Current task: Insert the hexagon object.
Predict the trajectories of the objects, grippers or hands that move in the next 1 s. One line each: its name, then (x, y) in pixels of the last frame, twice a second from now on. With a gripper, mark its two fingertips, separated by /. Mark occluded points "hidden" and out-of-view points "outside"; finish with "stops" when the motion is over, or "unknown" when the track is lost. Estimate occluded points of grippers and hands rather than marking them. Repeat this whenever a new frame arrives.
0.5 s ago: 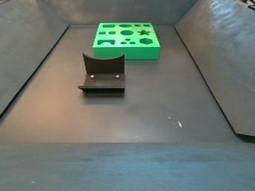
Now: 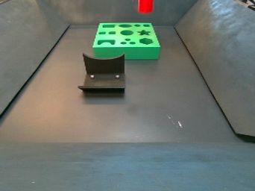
red hexagonal peg: (146, 1) (148, 10) (150, 26)
robot gripper: outside (140, 6)/(157, 5) (142, 21)/(159, 20)

